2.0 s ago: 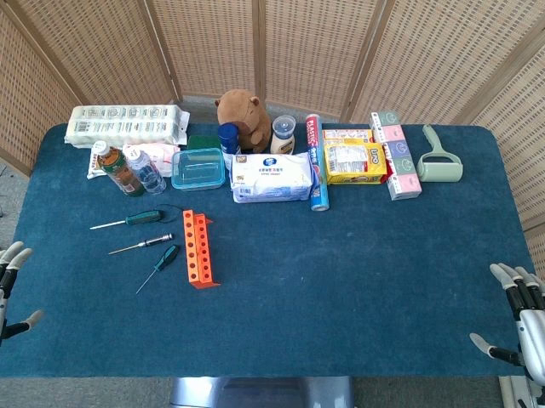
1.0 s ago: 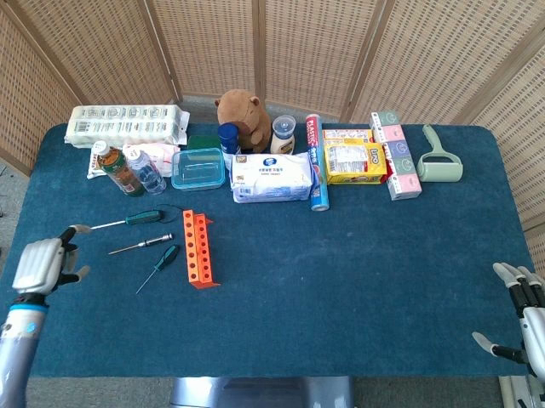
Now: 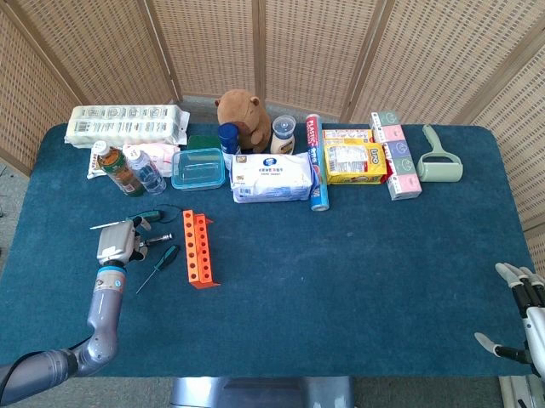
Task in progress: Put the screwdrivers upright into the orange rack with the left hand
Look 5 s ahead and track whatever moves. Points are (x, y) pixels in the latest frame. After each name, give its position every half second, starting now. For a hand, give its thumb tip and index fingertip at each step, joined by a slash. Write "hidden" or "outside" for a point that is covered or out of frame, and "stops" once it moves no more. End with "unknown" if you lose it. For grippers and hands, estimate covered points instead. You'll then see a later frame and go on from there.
black and silver screwdriver: (148, 242) (148, 242) (148, 242) (149, 240) (146, 235) (135, 234) (142, 246) (159, 270) (168, 279) stops
left robot hand: (146, 247)/(150, 229) (152, 249)/(155, 231) (156, 248)/(160, 233) (156, 245)/(162, 237) (151, 238)/(158, 230) (138, 235)/(147, 225) (137, 252)/(147, 241) (151, 278)/(162, 265) (160, 286)/(171, 274) stops
right robot hand: (474, 333)/(496, 264) (474, 334)/(494, 264) (473, 334)/(493, 264) (472, 334)/(491, 264) (471, 335)/(490, 265) stops

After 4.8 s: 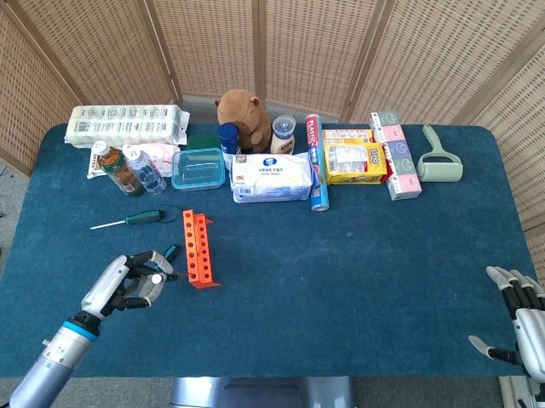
black and silver screwdriver: (169, 277) (171, 277) (174, 276) (179, 271) (186, 269) (189, 269) (198, 273) (201, 275) stops
left robot hand: (161, 285)/(171, 273) (163, 284)/(173, 272) (165, 282)/(175, 270) (170, 277)/(180, 266) (179, 273)/(188, 263) (181, 272)/(190, 263) (184, 273)/(194, 256) (186, 273)/(194, 249) (187, 286)/(195, 239) (192, 292)/(205, 234) (209, 283)/(224, 225)

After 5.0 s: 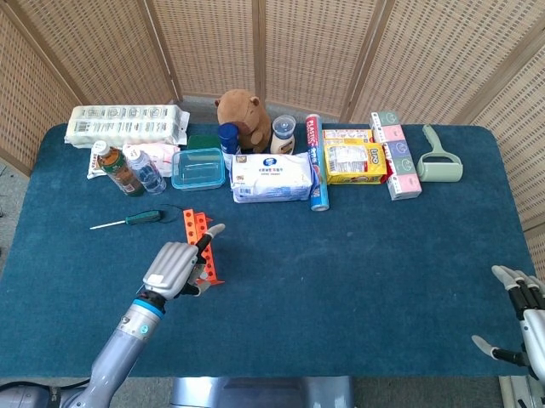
left robot hand: (209, 283)/(224, 225) (194, 274)/(206, 216) (196, 282)/(213, 237) (196, 283)/(211, 259) (216, 286)/(209, 264) (229, 292)/(207, 265) (228, 295)/(206, 266) (241, 293)/(219, 263) (250, 289)/(229, 261) (247, 288)/(227, 262) (236, 287)/(215, 261)

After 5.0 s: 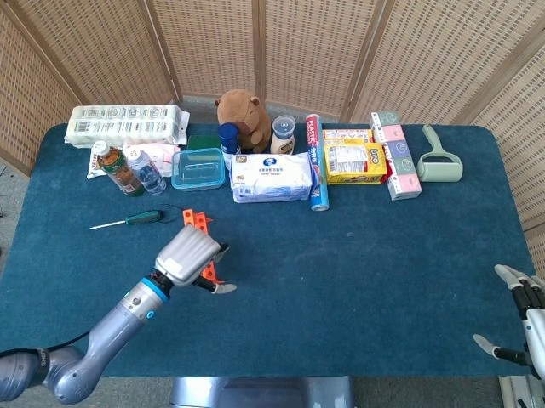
left robot hand: (236, 287)/(215, 261) (230, 279)/(210, 250) (147, 247)/(145, 184) (115, 245)/(118, 184) (108, 231)/(120, 179) (117, 229)/(117, 198) (130, 227)/(134, 200) (136, 227)/(140, 202) (144, 227)/(145, 204) (153, 226)/(155, 206) (151, 224)/(153, 209)

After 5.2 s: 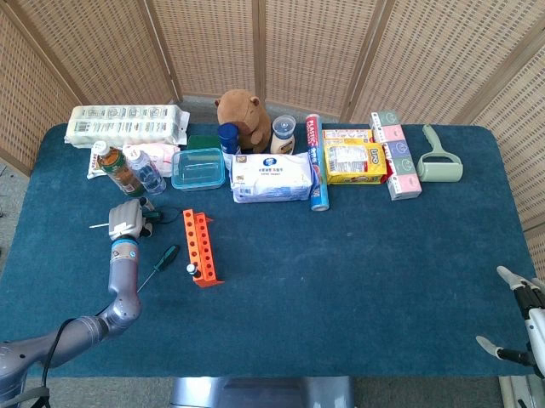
green screwdriver with black strap: (136, 219) (141, 215) (138, 207) (147, 215) (155, 241) (173, 263) (167, 255) (165, 249) (166, 250) stops
left robot hand: (151, 224)/(153, 210) (152, 221)/(158, 207) (139, 212)/(147, 196) (141, 225)/(153, 206) (141, 254)/(156, 230) (158, 274)/(172, 252) (152, 266)/(166, 245) (152, 260)/(164, 238) (153, 260)/(165, 239) (155, 260)/(167, 240) (157, 257)/(169, 236)

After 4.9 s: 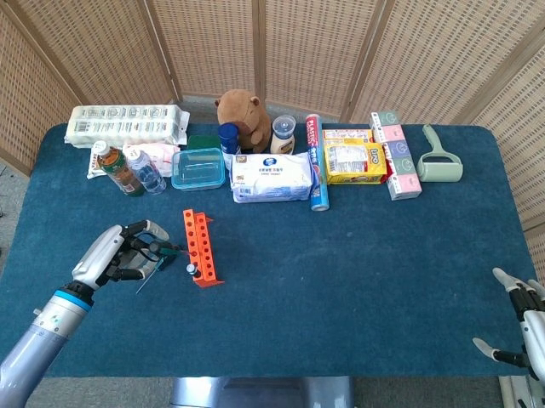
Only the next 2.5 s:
green screwdriver with black strap: (169, 249) (174, 243) (182, 243) (185, 245) (188, 247) (191, 247)
left robot hand: (156, 258)/(168, 238) (164, 251)/(175, 230) (173, 250)/(183, 231) (176, 252)/(185, 234) (176, 256)/(184, 226) (176, 258)/(183, 219)

